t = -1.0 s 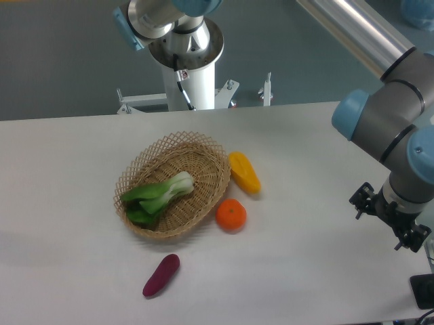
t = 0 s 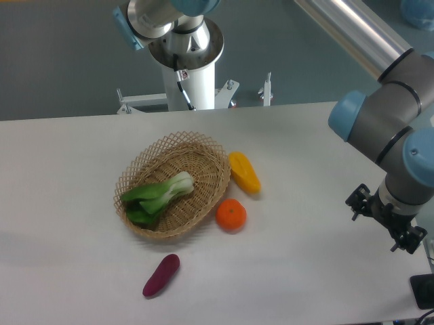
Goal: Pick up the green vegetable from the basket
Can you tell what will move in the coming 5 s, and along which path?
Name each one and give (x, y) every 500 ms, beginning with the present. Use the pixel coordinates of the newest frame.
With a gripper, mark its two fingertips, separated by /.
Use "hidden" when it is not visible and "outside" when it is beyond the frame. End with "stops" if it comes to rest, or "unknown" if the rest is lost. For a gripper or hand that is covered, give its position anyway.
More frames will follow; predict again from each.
green bok choy: (156, 198) (156, 198) (156, 198) (156, 198) (156, 198) (156, 198) (156, 198) (156, 198) (157, 198) (161, 198) (170, 195)
gripper: (393, 246)/(357, 218) (382, 248)/(346, 221) (341, 249)/(306, 223) (282, 229)/(253, 201) (229, 203)/(205, 174) (181, 193)/(157, 166) (178, 198)/(155, 172) (176, 204)/(153, 179) (176, 209)/(154, 184) (165, 194)/(163, 193) (171, 194)/(170, 192)

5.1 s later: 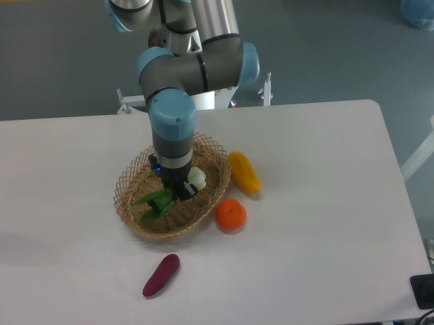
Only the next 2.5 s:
green bok choy: (171, 195) (204, 198) (235, 216) (299, 232) (340, 226) (351, 229)
gripper: (173, 194)/(171, 193) (205, 192)/(204, 191) (238, 211)/(235, 209) (297, 228)/(294, 226) (349, 223)/(346, 220) (356, 228)/(353, 225)

